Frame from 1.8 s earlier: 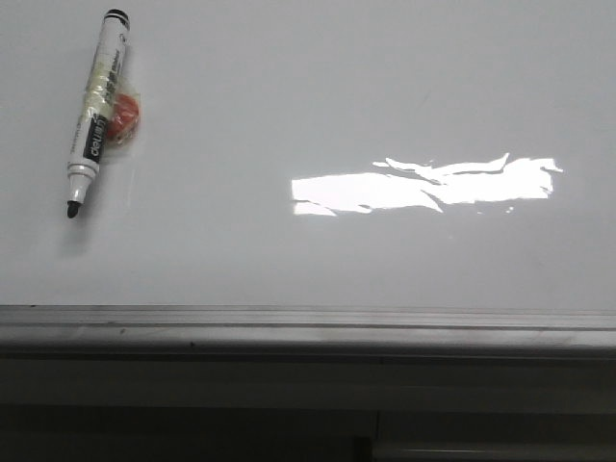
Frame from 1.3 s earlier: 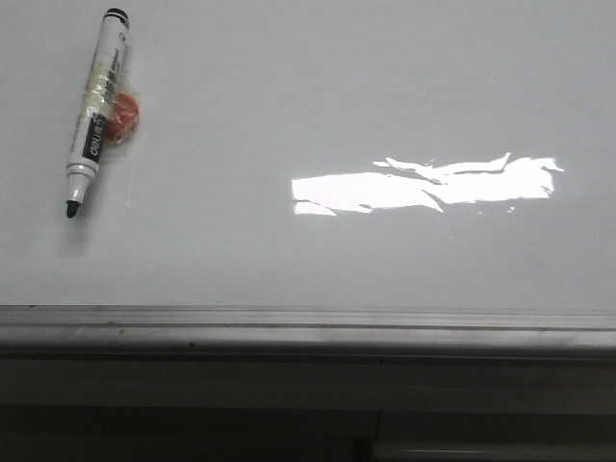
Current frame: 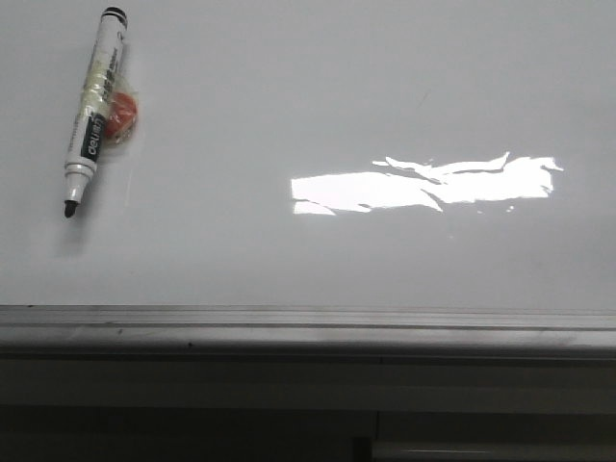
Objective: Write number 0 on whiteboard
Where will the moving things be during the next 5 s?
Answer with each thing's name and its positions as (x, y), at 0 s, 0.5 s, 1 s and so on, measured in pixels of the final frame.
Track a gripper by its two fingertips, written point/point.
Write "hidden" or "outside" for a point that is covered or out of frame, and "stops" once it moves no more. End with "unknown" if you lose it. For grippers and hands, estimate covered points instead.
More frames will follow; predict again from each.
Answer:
white marker with taped red magnet: (97, 111) (97, 111) (97, 111) (97, 111) (97, 111) (97, 111) (97, 111) (99, 111) (128, 95) (164, 31) (186, 60)
left gripper: outside outside outside outside outside outside (72, 120)/(14, 46) (140, 170)/(67, 83) (146, 165)/(84, 99) (159, 130)/(115, 76) (150, 169)/(119, 114)

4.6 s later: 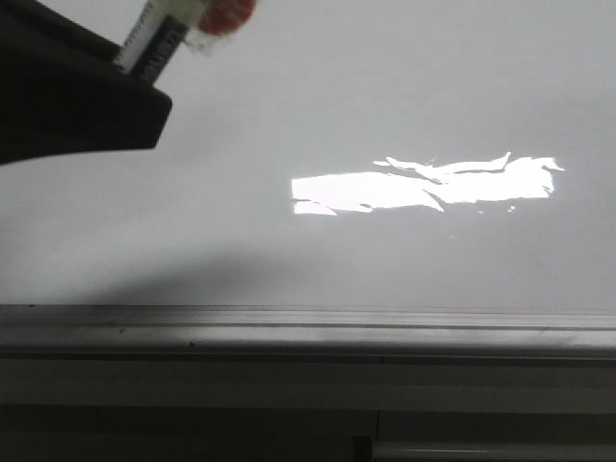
white marker with taped red magnet: (171, 16) (190, 71) (209, 125) (220, 148) (226, 149) (234, 149) (247, 147) (257, 139) (277, 121) (283, 148) (289, 175)
left gripper: (162, 122)/(123, 69) (147, 181)/(118, 125) (133, 240)/(114, 182) (119, 279)/(105, 198) (106, 304)/(95, 189) (96, 323)/(87, 181) outside outside outside outside outside
right gripper: outside outside (293, 32)/(346, 85) (283, 50)/(333, 93) (266, 81)/(311, 107) (255, 107)/(295, 118) (264, 109)/(301, 119) (272, 104)/(307, 114) (295, 94)/(327, 101) (304, 133)/(340, 136) (312, 172)/(353, 170)

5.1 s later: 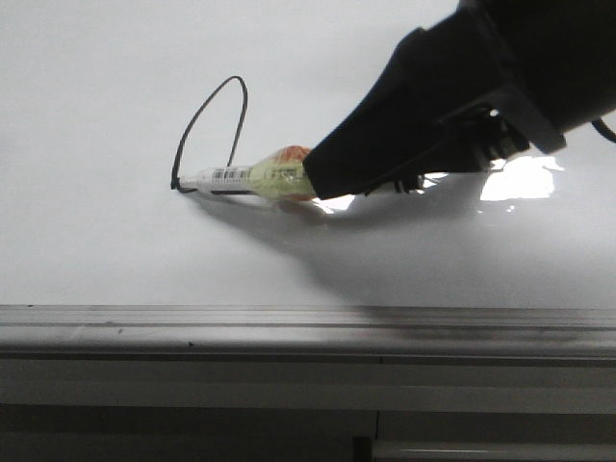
white marker with taped red magnet: (291, 180) (285, 146) (279, 125) (276, 134) (274, 137) (267, 135) (203, 89) (71, 52) (53, 77) (57, 113) (52, 128)
left gripper: outside outside (147, 206)/(135, 92) (153, 227)/(142, 122) (160, 221)/(155, 145) (159, 213)/(156, 162) (131, 163)/(118, 128) (60, 101)/(40, 89) (43, 121)/(23, 117) (48, 160)/(23, 161) (61, 178)/(18, 183)
right gripper: (314, 180)/(355, 177) (311, 141)/(358, 137) (312, 114)/(365, 108) (312, 121)/(376, 113) (310, 123)/(377, 115) (311, 101)/(387, 91) (310, 0)/(404, 0) outside outside outside outside

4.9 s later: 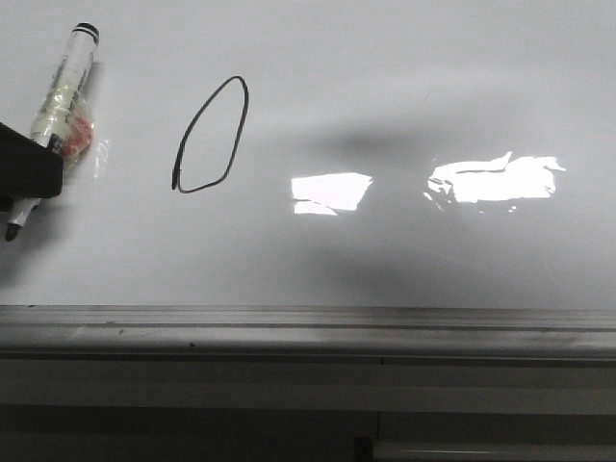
white marker with taped red magnet: (52, 128) (53, 128) (43, 138) (33, 148) (29, 152) stops
left gripper: (61, 178)/(17, 183) (63, 178)/(19, 183) (61, 153)/(17, 172) (59, 128)/(14, 160) (25, 128)/(0, 168) outside outside outside outside outside outside

